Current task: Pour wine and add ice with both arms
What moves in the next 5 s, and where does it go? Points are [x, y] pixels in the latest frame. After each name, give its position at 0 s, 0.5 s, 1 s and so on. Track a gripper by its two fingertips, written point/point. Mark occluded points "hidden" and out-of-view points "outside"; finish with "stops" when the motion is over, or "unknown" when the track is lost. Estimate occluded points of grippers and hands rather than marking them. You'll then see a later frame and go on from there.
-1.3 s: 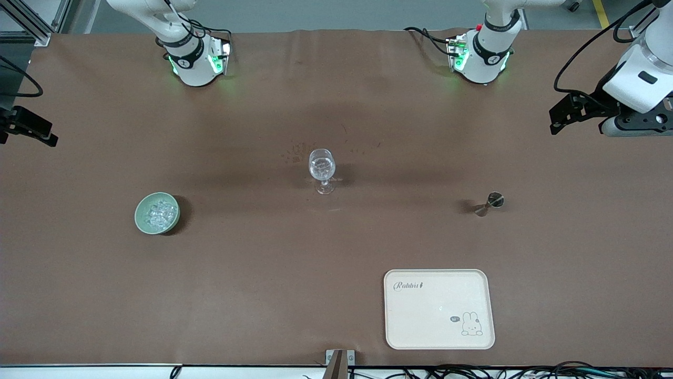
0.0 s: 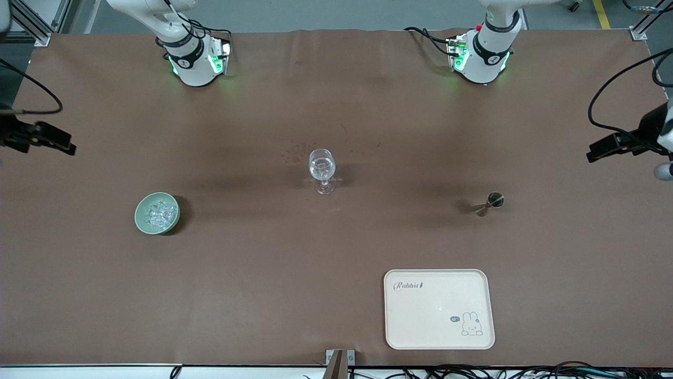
metal jigger: [489, 204] [489, 204] [489, 204] [489, 204] [489, 204] [489, 204] [489, 204] [489, 204] [489, 204] [486, 206] [464, 200]
clear ice cube: [162, 211] [162, 211] [162, 211] [162, 211] [162, 211] [162, 211] [162, 211] [162, 211] [162, 210] [141, 204] [105, 185]
robot's left gripper: [590, 159]/[630, 153] [577, 190]/[609, 179] [534, 210]/[552, 189] [521, 223]/[527, 197] [504, 224]/[507, 200] [488, 218]/[492, 198] [484, 214]/[487, 198] [483, 211]/[485, 200] [482, 207]/[484, 202] [481, 210]/[482, 204] [467, 211]/[469, 205]
robot's right gripper: [30, 149]/[73, 151] [90, 191]/[124, 192] [119, 209]/[149, 208] [130, 216]/[159, 215] [138, 216]/[162, 215] [144, 214]/[161, 213] [146, 212]/[162, 211] [150, 212]/[160, 212] [153, 212]/[161, 212] [134, 202]/[142, 202] [70, 181]/[81, 181]

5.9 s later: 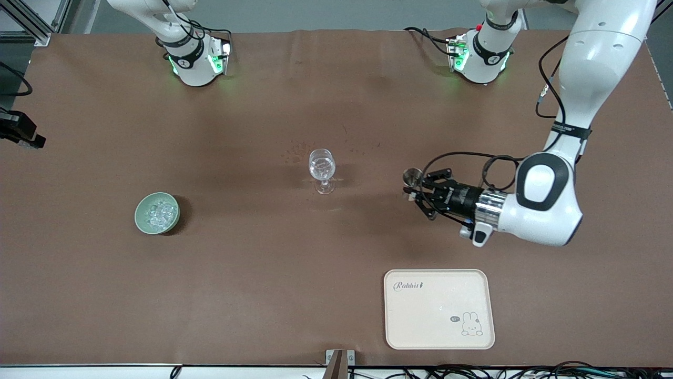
metal jigger: [411, 182] [375, 150] [345, 149] [334, 146] [332, 146] [330, 147] [330, 151] [334, 153] [335, 153] [333, 153] [327, 146]
robot's left gripper: [404, 188]/[407, 181] [374, 158]/[378, 151] [350, 160]/[352, 153] [348, 157]/[349, 149] [342, 150]/[344, 142] [343, 152]/[344, 145] [343, 158]/[343, 151] [352, 160]/[352, 153] [349, 158]/[350, 151] [349, 160]/[350, 153] [341, 154]/[343, 147]

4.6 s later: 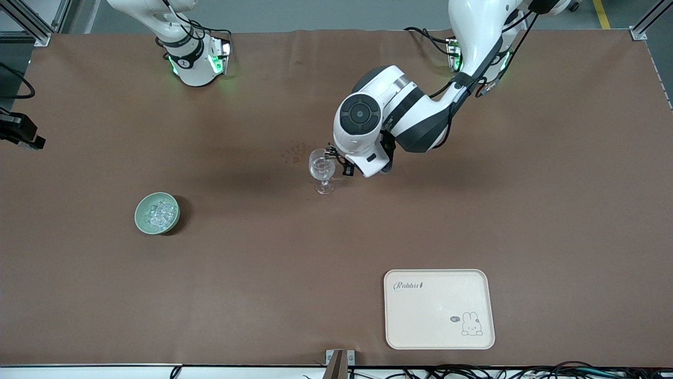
metal jigger: [333, 153] [325, 144] [339, 156] [410, 206] [492, 257] [486, 269] [480, 281] [474, 286] [469, 291] stops
clear ice cube: [43, 146] [44, 145] [86, 143] [174, 138] [269, 139] hidden hidden hidden hidden hidden hidden
robot's left gripper: [349, 160]/[349, 153] [338, 151]/[340, 144] [345, 161]/[348, 153] [408, 211]/[409, 202] [489, 264]/[487, 255] [486, 279]/[484, 271] [475, 290]/[472, 282] [464, 298]/[462, 291] [466, 299]/[462, 289] [481, 306]/[469, 276] [522, 282]/[521, 250]
robot's right gripper: [29, 143]/[42, 144] [30, 142]/[43, 143] [63, 141]/[75, 143] [159, 131]/[171, 134] [262, 140]/[272, 144] [306, 148]/[316, 151] [317, 148]/[326, 151] [314, 151]/[323, 155] [314, 153]/[323, 156] [313, 154]/[322, 158] [309, 153]/[325, 159]

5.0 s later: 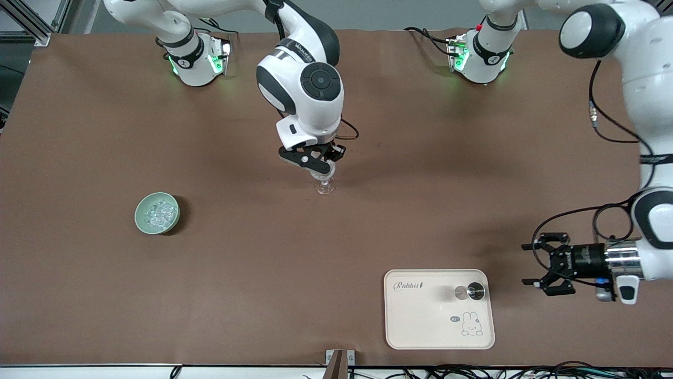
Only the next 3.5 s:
robot's left gripper: [524, 281]/[523, 249] [529, 242]/[553, 219] [552, 200]/[590, 187] [580, 155]/[630, 153] [576, 111]/[624, 109] [560, 108]/[607, 106] [559, 112]/[605, 110] [559, 113]/[605, 112]
robot's right gripper: [309, 153]/[325, 159] [293, 155]/[323, 167] [151, 157]/[190, 172] [26, 135]/[75, 145] [17, 132]/[62, 140] stops

